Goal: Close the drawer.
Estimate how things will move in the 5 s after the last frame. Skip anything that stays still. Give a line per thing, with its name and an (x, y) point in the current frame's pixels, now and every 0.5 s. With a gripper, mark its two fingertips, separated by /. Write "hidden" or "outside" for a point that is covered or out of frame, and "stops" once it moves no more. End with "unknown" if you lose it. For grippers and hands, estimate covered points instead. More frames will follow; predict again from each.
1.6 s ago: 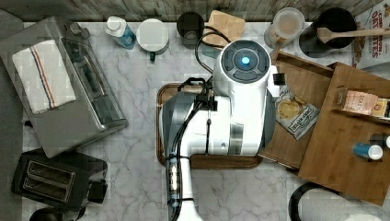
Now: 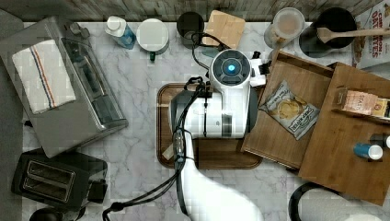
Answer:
wooden drawer with black handle: (289, 110) (289, 110) (289, 110) (291, 111) (292, 111) (295, 112) (304, 115) (321, 120) (340, 127) (346, 128) (347, 129)
small bag of potato chips: (291, 110) (291, 110) (291, 110) (292, 111) (293, 111) (295, 112) (304, 115) (315, 118) hidden hidden hidden
robot gripper: (228, 92)/(225, 100) (226, 92)/(223, 98) (226, 88)/(224, 94) (233, 84)/(230, 90) (241, 83)/(238, 89) (248, 84)/(245, 90) (257, 91)/(255, 97) (275, 98)/(273, 104) (295, 104)/(293, 110) (302, 105)/(299, 111) (303, 105)/(301, 111)

